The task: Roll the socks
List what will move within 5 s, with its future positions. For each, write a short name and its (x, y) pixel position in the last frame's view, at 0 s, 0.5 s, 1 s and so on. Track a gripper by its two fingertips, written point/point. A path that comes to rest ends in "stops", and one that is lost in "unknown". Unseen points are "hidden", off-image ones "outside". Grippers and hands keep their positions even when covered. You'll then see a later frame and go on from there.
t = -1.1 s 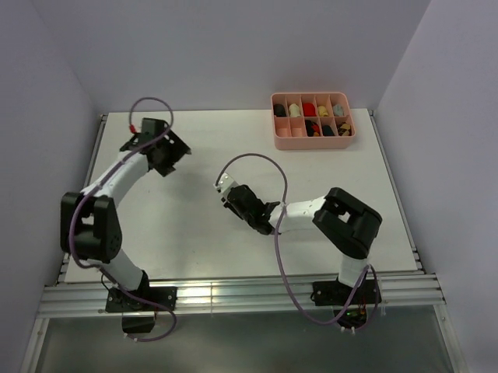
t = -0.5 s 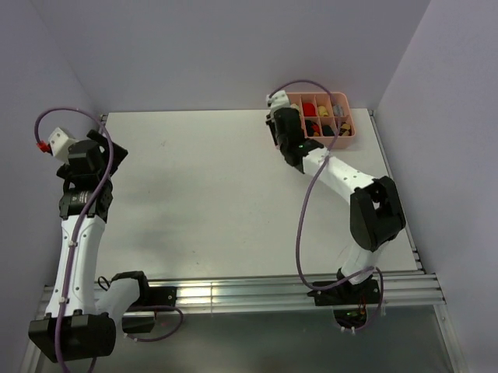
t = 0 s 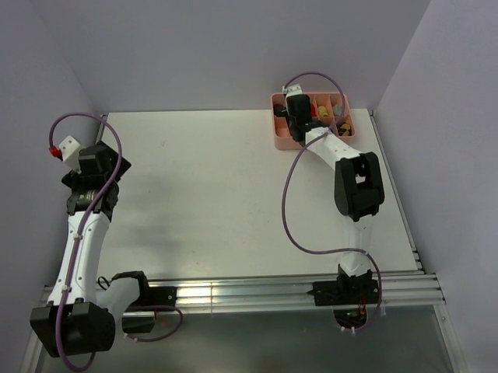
maroon rolled sock: hidden hidden (295, 121) (295, 123) (297, 127) hidden hidden hidden (300, 132) stops
robot's right gripper: (297, 126)/(303, 124) (294, 128)/(299, 126) (296, 128)/(301, 127) (297, 132)/(302, 131) (297, 138)/(302, 138) (297, 139)/(307, 139) (297, 139)/(308, 138) (297, 138)/(309, 137) (297, 136)/(310, 135) (300, 132)/(309, 131) (300, 134)/(306, 134)

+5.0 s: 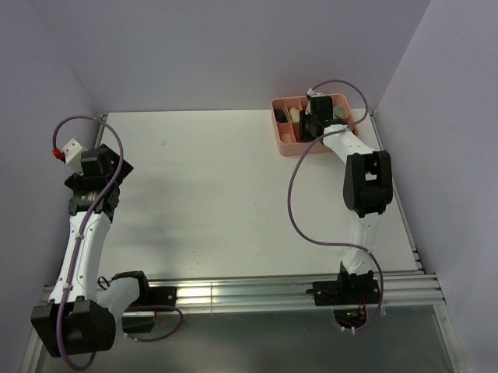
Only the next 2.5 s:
robot's left gripper: (98, 186)/(119, 165) (98, 186)/(119, 164) (81, 165)/(106, 142) (66, 159)/(95, 136) (56, 186)/(82, 162) (56, 190)/(77, 163)
robot's right gripper: (301, 135)/(306, 136) (303, 137)/(311, 138) (354, 101)/(385, 107) (419, 158)/(454, 173) (407, 180)/(441, 192) (402, 178)/(436, 189)

